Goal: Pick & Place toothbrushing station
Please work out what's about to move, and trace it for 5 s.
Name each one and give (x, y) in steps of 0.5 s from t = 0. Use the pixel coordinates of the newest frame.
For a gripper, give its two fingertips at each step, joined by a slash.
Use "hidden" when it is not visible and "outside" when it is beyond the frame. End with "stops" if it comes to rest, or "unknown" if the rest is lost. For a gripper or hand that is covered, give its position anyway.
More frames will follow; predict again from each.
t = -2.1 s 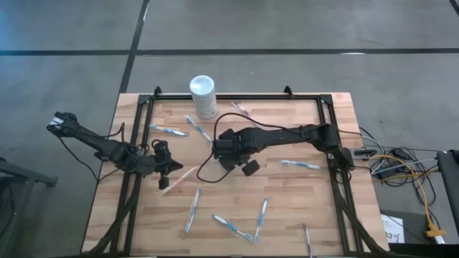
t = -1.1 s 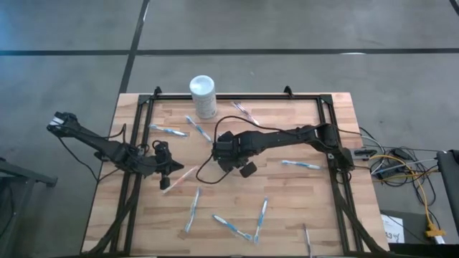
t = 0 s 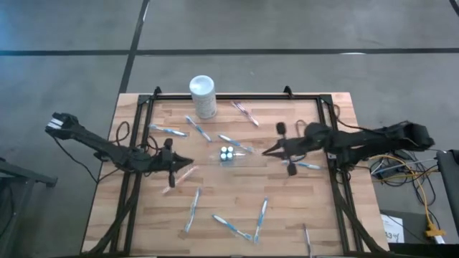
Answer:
robot's left gripper: (193, 160)/(193, 160) (190, 146)/(190, 146) (180, 147)/(180, 147) (185, 154)/(185, 154) (190, 158)/(190, 158) (195, 156)/(195, 156) (202, 156)/(202, 156) (209, 156)/(209, 156) (209, 156)/(209, 156) (199, 152)/(200, 153) (194, 130)/(194, 131)
robot's right gripper: (262, 154)/(262, 154) (278, 151)/(278, 151) (279, 149)/(279, 149) (276, 145)/(276, 145) (267, 146)/(267, 146) (254, 154)/(254, 154) stops

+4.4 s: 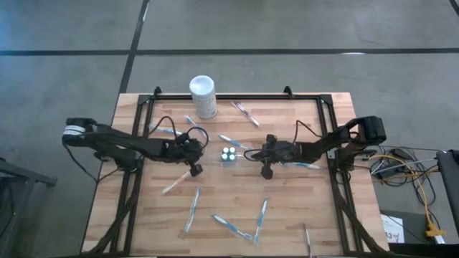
blue and white toothbrush: (199, 128) (199, 128) (199, 128) (199, 128) (199, 129) (199, 130) hidden (197, 128) (204, 132) (218, 138) (219, 138)
robot's left gripper: (202, 154)/(203, 154) (194, 130)/(194, 131) (198, 127)/(198, 132) (197, 122)/(196, 128) (199, 127)/(198, 132) (198, 130)/(198, 131) (196, 126)/(196, 127) (197, 128)/(197, 128) (204, 132)/(204, 132) (218, 140)/(218, 140) (219, 140)/(219, 140)
robot's right gripper: (251, 157)/(251, 157) (251, 156)/(251, 156) (252, 158)/(252, 158) (252, 158)/(252, 158) (252, 158)/(252, 158) (252, 158)/(252, 158) (252, 158)/(252, 158) (248, 154)/(248, 154) (254, 152)/(254, 150) (245, 151)/(244, 140) (225, 147)/(225, 136)

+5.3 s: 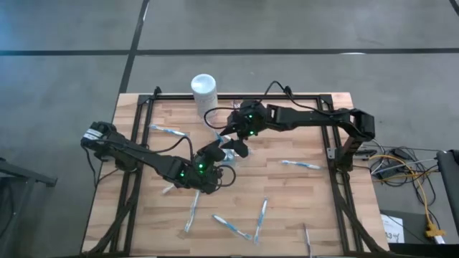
blue and white toothbrush: (219, 138) (219, 137) (222, 137) (237, 138) (241, 141) (244, 144) stops
robot's left gripper: (219, 140)/(219, 140) (220, 141)/(220, 141) (218, 139)/(218, 139) (209, 138)/(209, 140) (212, 162)/(212, 162) (207, 155)/(207, 155) (206, 153)/(206, 154) (206, 153)/(206, 154) (202, 152)/(202, 153) (187, 135)/(187, 135) (177, 132)/(178, 135)
robot's right gripper: (221, 147)/(220, 136) (221, 143)/(220, 141) (222, 140)/(222, 139) (237, 136)/(237, 136) (249, 141)/(249, 141) (244, 146)/(244, 146) (244, 148)/(244, 148) (244, 152)/(245, 146) (244, 151)/(246, 144) (259, 155)/(259, 147) (269, 159)/(268, 151)

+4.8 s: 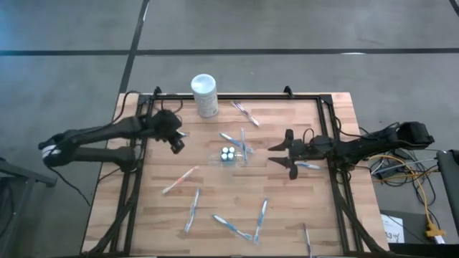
blue and white toothbrush: (169, 130) (169, 130) (169, 130) (169, 131) (169, 131) hidden (186, 127) (196, 126) (208, 128) (214, 130) (215, 130)
robot's left gripper: (181, 135)/(182, 135) (182, 128)/(182, 132) (175, 127)/(174, 133) (171, 126)/(169, 134) (169, 131)/(169, 132) (170, 126)/(170, 126) (184, 129)/(184, 129) (200, 129)/(200, 129) (211, 130)/(211, 130) (214, 133)/(214, 133) (216, 135)/(216, 135)
robot's right gripper: (268, 158)/(267, 150) (269, 159)/(268, 151) (270, 160)/(269, 152) (269, 159)/(269, 151) (269, 158)/(269, 150) (269, 158)/(269, 150) (269, 157)/(269, 149) (258, 155)/(256, 148) (237, 144)/(238, 134) (220, 143)/(221, 130) (218, 141)/(218, 134)

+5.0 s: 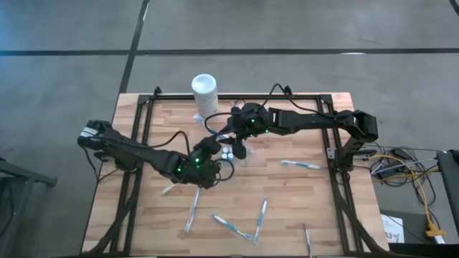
blue and white toothbrush: (215, 130) (217, 133) (224, 128) (247, 128) (242, 134) (237, 140) (235, 142) (229, 143) (213, 141) (209, 141) (215, 146)
robot's left gripper: (216, 135)/(216, 135) (217, 136)/(217, 136) (210, 135)/(209, 138) (206, 148)/(206, 152) (218, 135)/(219, 139) (238, 132)/(240, 144) (244, 136)/(244, 141) (236, 137)/(236, 139) (216, 140)/(216, 141) (213, 139)/(213, 140) (219, 142)/(219, 143)
robot's right gripper: (218, 141)/(218, 134) (218, 138)/(218, 137) (226, 132)/(226, 131) (246, 130)/(246, 130) (246, 138)/(246, 138) (237, 141)/(237, 141) (237, 143)/(237, 142) (237, 148)/(236, 141) (248, 160)/(246, 152) (256, 166)/(254, 158) (257, 165)/(255, 158)

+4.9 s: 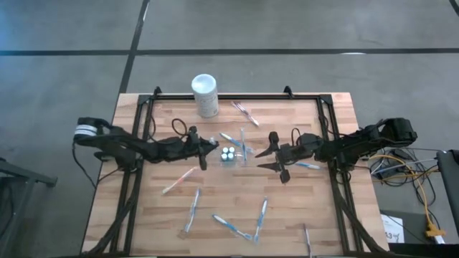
blue and white toothbrush: (301, 165) (301, 165) (301, 165) (301, 165) (301, 165) (301, 165) (301, 165) (300, 166) (295, 166) (271, 159) (247, 152)
robot's left gripper: (218, 142)/(219, 143) (219, 142)/(220, 144) (217, 139)/(220, 144) (206, 128)/(208, 134) (187, 135)/(188, 139) (187, 142)/(187, 142) (186, 143)/(186, 144) stops
robot's right gripper: (257, 166)/(255, 158) (257, 165)/(255, 158) (257, 165)/(255, 158) (257, 166)/(255, 158) (262, 166)/(261, 160) (291, 164)/(293, 157) (295, 167)/(299, 158) (296, 168)/(299, 161) (293, 165)/(293, 164) (259, 165)/(259, 164) (241, 156)/(241, 155)

